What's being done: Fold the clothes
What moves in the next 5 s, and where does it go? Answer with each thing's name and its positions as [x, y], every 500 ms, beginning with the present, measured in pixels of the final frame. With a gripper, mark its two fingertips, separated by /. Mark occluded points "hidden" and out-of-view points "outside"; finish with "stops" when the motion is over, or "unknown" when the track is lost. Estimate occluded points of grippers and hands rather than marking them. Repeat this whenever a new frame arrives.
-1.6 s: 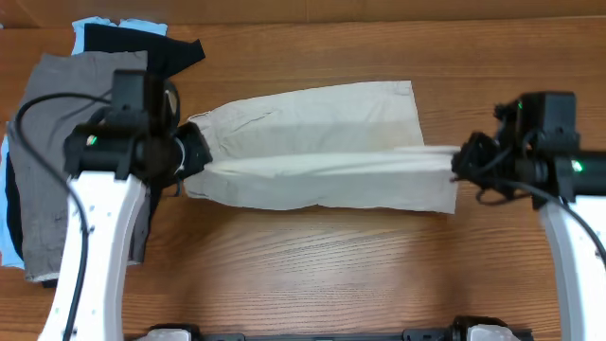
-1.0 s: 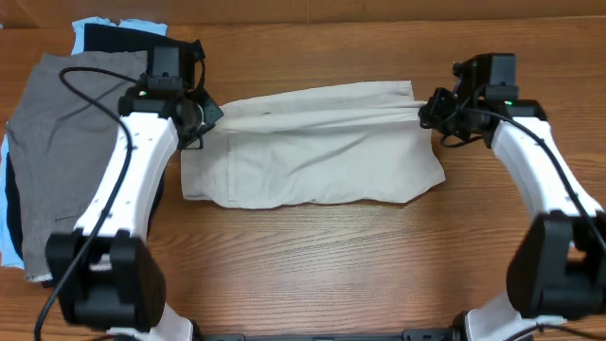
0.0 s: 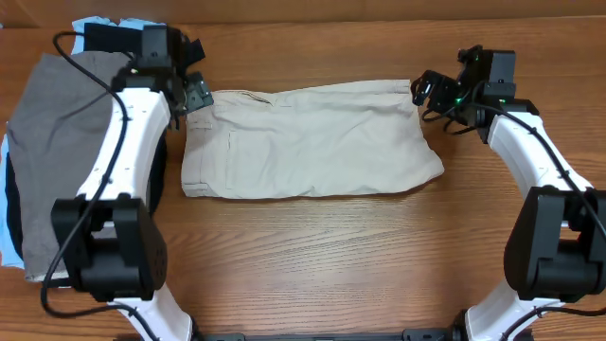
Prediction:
beige shorts: [312, 143] [312, 143] [312, 143] [312, 143] [312, 143] [312, 143] [312, 143] [312, 143] [306, 141] [299, 138] [295, 137]
robot's left gripper: [155, 113]/[197, 96] [206, 128]/[206, 128] [211, 131]/[211, 131] [211, 130]/[212, 130] [170, 127]/[208, 114] [171, 143]/[213, 132] [173, 157]/[212, 145] [188, 152]/[210, 144] [203, 161]/[203, 160] [189, 131]/[189, 131] [209, 102]/[209, 102]
robot's right gripper: [413, 88]/[447, 102] [389, 113]/[389, 113] [388, 108]/[388, 108] [398, 85]/[398, 85] [406, 52]/[447, 64] [393, 89]/[432, 101] [393, 98]/[432, 110] [393, 98]/[431, 110] [399, 100]/[425, 108] [399, 120]/[399, 120] [392, 135]/[392, 135]

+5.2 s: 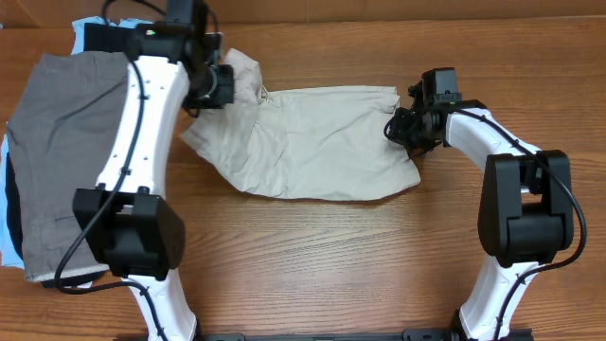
beige shorts: [300, 137] [330, 136] [346, 136] [347, 139] [347, 140] [347, 140] [347, 139] [347, 139] [347, 139] [350, 125] [355, 97]
robot's left gripper: [226, 102]/[226, 102] [307, 87]/[308, 87] [351, 98]/[353, 98] [358, 101]/[383, 103] [328, 112]/[369, 114] [246, 124]/[288, 121] [243, 124]/[286, 122] [243, 121]/[285, 121] [226, 95]/[274, 96] [209, 60]/[266, 63] [178, 54]/[242, 57]
robot's right gripper: [391, 135]/[392, 135] [391, 135]/[391, 135] [391, 135]/[391, 135] [390, 129]/[390, 129] [431, 96]/[444, 105] [380, 119]/[410, 125] [395, 148]/[426, 153] [398, 139]/[431, 146] [384, 122]/[420, 132] [374, 131]/[398, 139] [374, 103]/[374, 104]

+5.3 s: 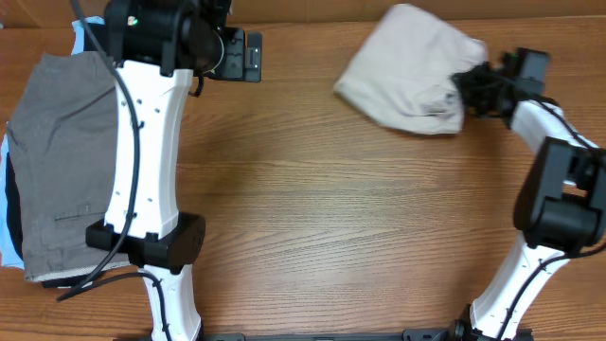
beige shorts: [414, 74] [458, 67] [502, 60] stops
robot's right gripper: [454, 79]/[454, 79] [532, 84]/[532, 85] [535, 75]/[534, 76] [531, 57]/[519, 97] [575, 26]/[575, 75] [548, 57]/[589, 81] [503, 130]/[539, 160] [478, 102]/[528, 116] [440, 165]/[486, 168] [427, 192]/[470, 192] [431, 192]/[476, 191]

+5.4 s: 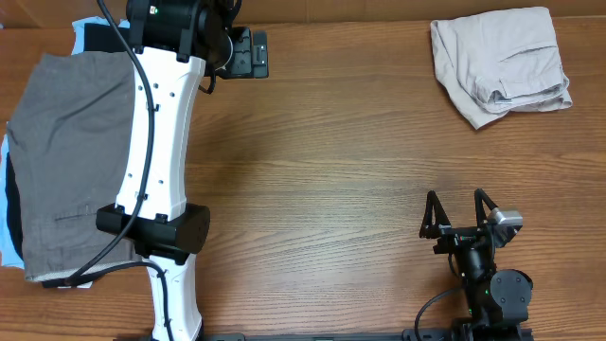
robot's left gripper: [205, 72]/[259, 68] [205, 72]/[259, 68] [219, 38]/[271, 33] [191, 78]/[245, 77] [168, 173]/[217, 173] [165, 195]/[213, 195] [165, 202]/[213, 201] stops

